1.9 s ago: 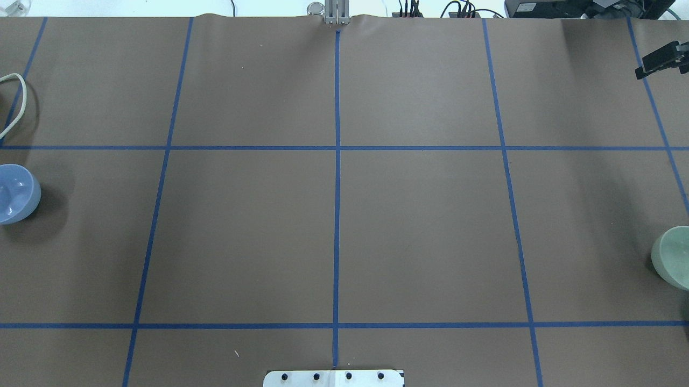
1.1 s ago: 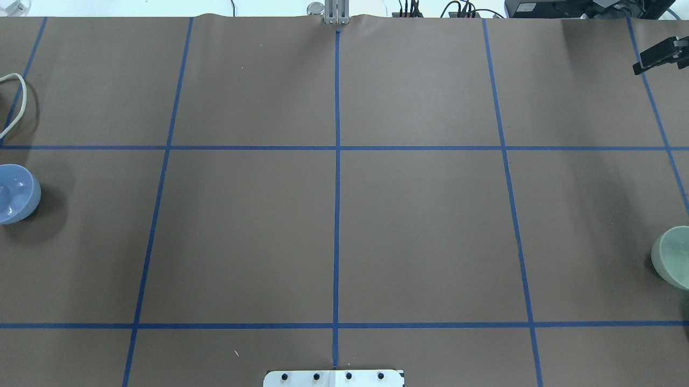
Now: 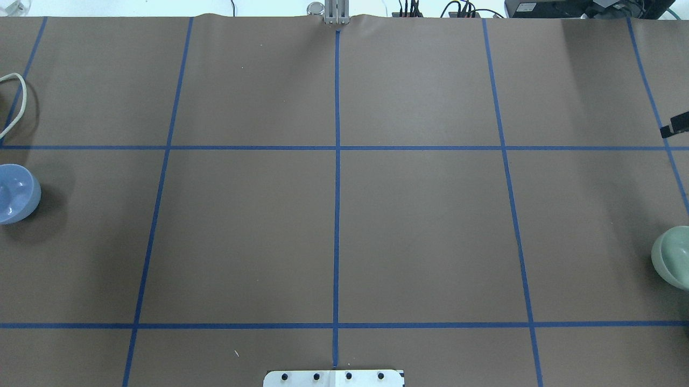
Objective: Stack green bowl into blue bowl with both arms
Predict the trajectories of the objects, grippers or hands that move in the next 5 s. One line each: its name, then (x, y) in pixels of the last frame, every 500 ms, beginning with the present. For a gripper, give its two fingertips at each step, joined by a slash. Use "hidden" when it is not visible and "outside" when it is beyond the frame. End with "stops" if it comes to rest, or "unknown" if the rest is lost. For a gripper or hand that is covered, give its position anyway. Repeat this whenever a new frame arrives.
blue bowl: (10, 195) (10, 195) (10, 195) (10, 195) (10, 195) (10, 195) (10, 195) (9, 191) (16, 183) (38, 162) (74, 140)
robot's left gripper: outside outside outside outside outside outside outside outside outside (11, 158)/(13, 159) (44, 124)/(45, 124)
robot's right gripper: (670, 145)/outside outside outside outside outside outside outside outside outside outside outside

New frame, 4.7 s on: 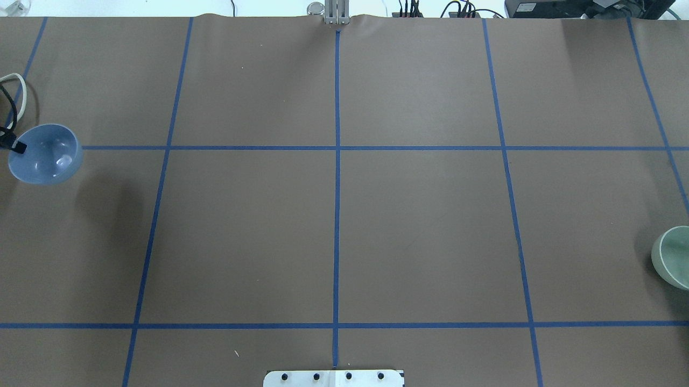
blue bowl: (45, 154) (87, 134) (130, 113) (150, 111) (155, 112) (198, 118) (264, 136) (320, 160) (334, 184) (337, 197) (340, 205)
green bowl: (683, 258) (683, 258) (683, 258) (683, 258) (683, 256) (667, 238) (639, 185) (609, 126) (584, 96) (572, 87) (568, 87)
robot's left gripper: (21, 148)/(22, 148) (58, 117)/(60, 117) (102, 114)/(104, 114) (125, 116)/(127, 116) (127, 116)/(129, 116) (161, 121)/(162, 121) (232, 142)/(234, 142) (290, 168)/(292, 167) (304, 192)/(306, 191) (306, 203)/(308, 203) (308, 211)/(310, 211)
robot's right gripper: outside outside outside outside outside outside (666, 191)/(667, 191) (634, 126)/(636, 126) (610, 98)/(612, 98) (598, 92)/(600, 92) (595, 91)/(597, 92)

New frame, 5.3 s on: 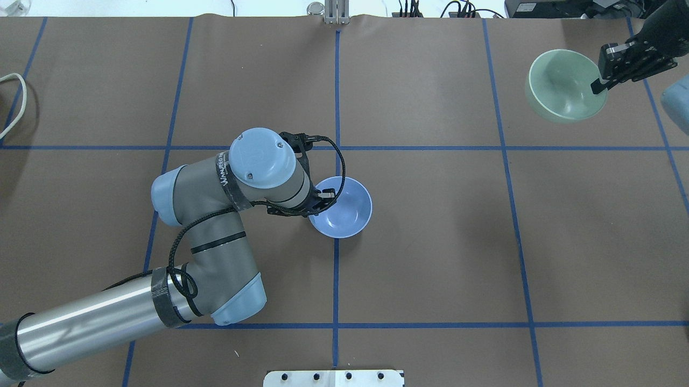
green bowl: (566, 86) (522, 90) (461, 108) (402, 138) (375, 158) (361, 183) (350, 195) (339, 208) (342, 204) (346, 197) (345, 199)
robot's left gripper: (307, 213)/(314, 212) (260, 204)/(301, 201) (154, 142)/(195, 142) (32, 103)/(71, 107) outside outside stops
robot's right gripper: (592, 90)/(594, 90) (562, 91)/(565, 91) (484, 116)/(486, 116) (432, 147)/(434, 147) (405, 164)/(408, 164) (390, 189)/(393, 189) (377, 212)/(379, 213) (367, 216)/(370, 216) (373, 204)/(376, 205) stops

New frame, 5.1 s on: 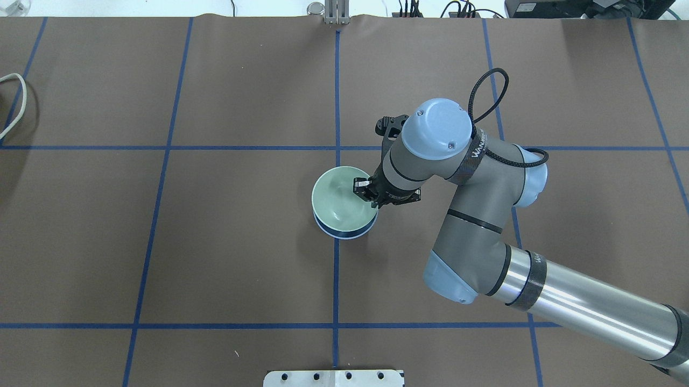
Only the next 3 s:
robot's right gripper: (374, 204)/(376, 204) (373, 205)/(375, 205) (371, 205)/(373, 205) (362, 205)/(378, 207) (364, 172)/(404, 179) (450, 99)/(490, 103) (561, 61)/(600, 58)

